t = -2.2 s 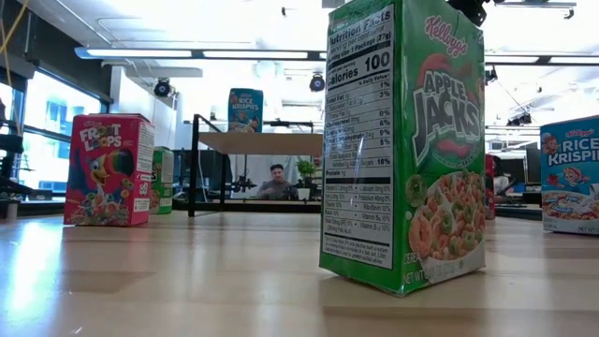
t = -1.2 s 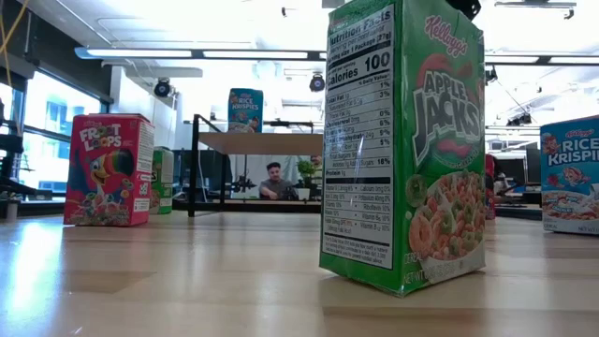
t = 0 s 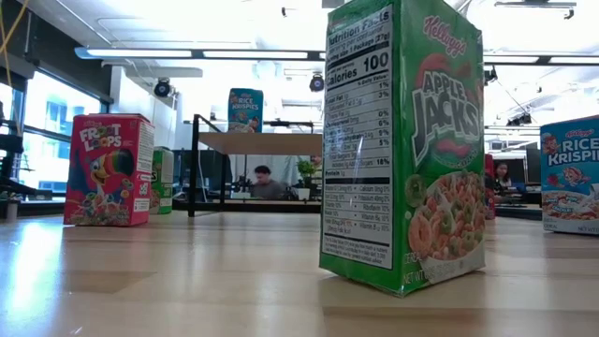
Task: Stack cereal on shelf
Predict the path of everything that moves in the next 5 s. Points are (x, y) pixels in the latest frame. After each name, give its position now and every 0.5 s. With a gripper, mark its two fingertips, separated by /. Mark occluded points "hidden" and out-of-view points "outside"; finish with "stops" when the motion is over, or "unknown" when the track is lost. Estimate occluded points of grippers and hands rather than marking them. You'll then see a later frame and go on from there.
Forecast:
green Apple Jacks cereal box: (403, 140) (403, 140) (403, 140) (405, 139) (409, 136) (413, 133) (389, 116) (323, 75) (280, 32) (298, 39) (316, 77)
robot's right gripper: outside outside outside outside outside/(374, 56) (452, 38)/(385, 81) (428, 27)/(383, 65) outside/(324, 34) outside/(299, 4) (304, 14)/(310, 28) (319, 52)/(324, 59)

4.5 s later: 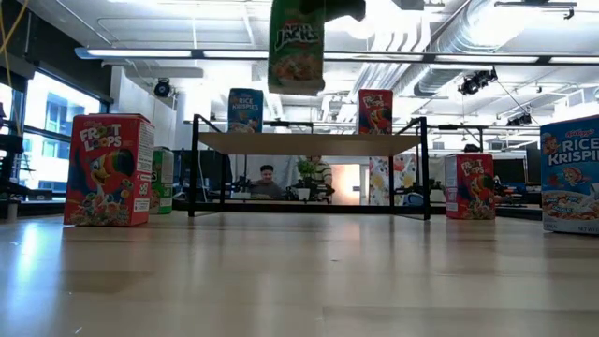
green Apple Jacks cereal box: (298, 39) (316, 77) (318, 79) (316, 78) (314, 90) (313, 108) (313, 112) stops
robot's right gripper: (304, 14)/(310, 28) (319, 52)/(324, 59) (326, 61)/(330, 65) (323, 54)/(327, 58) (320, 66)/(324, 71) (318, 89)/(321, 93) (316, 92)/(320, 96) (315, 91)/(319, 95) (315, 93)/(319, 97) stops

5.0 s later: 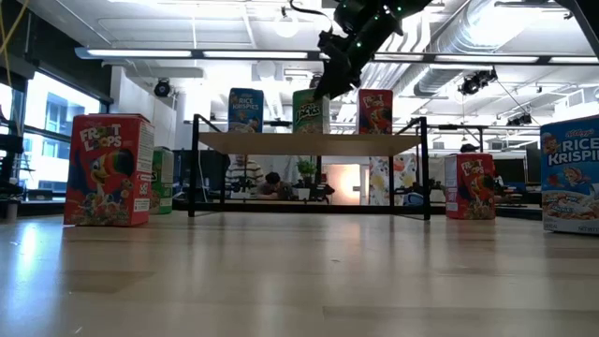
robot's right gripper: (314, 96)/(321, 101) (317, 98)/(324, 101) (318, 99)/(325, 102) (320, 83)/(327, 87) (338, 58)/(343, 64) (367, 45)/(372, 53) (417, 50)/(419, 60) (452, 36)/(454, 43) (485, 71)/(483, 75) (469, 94)/(462, 96) (467, 116)/(459, 117)

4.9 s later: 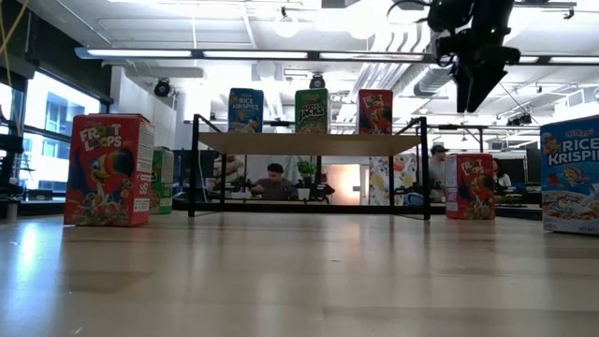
red Froot Loops cereal box: (470, 186) (470, 186) (470, 186) (470, 186) (470, 186) (472, 185) (487, 174) (504, 166) (496, 142) (464, 90) (433, 68)
robot's right gripper: (467, 113)/(459, 114) (465, 120)/(458, 120) (470, 149)/(461, 145) (469, 154)/(460, 150) (469, 167)/(460, 163) (469, 165)/(465, 163) (486, 153)/(482, 150) (501, 143)/(499, 141) (496, 123)/(495, 122) (469, 63)/(471, 64) (431, 44)/(434, 44)

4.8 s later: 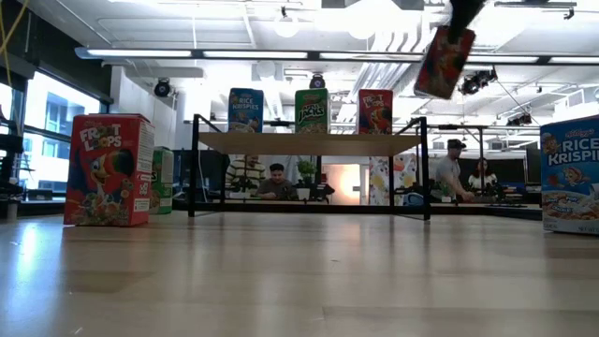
red Froot Loops cereal box: (445, 62) (414, 78) (389, 92) (385, 91) (381, 90) (379, 90) (381, 96) (382, 100) (381, 103) (380, 106) (381, 109)
robot's right gripper: (449, 43)/(451, 43) (415, 57)/(415, 57) (383, 77)/(381, 75) (383, 78)/(381, 76) (377, 66)/(377, 65) (374, 70)/(375, 72) (377, 77)/(377, 80) (378, 79)/(378, 81) (376, 85)/(376, 87) (377, 90)/(376, 92) (377, 91)/(376, 92)

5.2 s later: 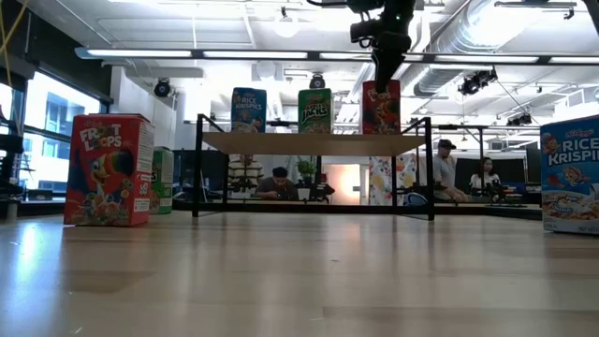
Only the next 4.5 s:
robot's left gripper: outside outside outside outside outside outside (186, 2)/outside (179, 19)/(177, 15) (163, 70)/(153, 66) (157, 102)/(150, 99)
robot's right gripper: (377, 92)/(376, 92) (379, 91)/(378, 91) (381, 78)/(380, 78) (391, 46)/(395, 48) (399, 25)/(406, 32) (409, 1)/(419, 11) outside outside outside outside

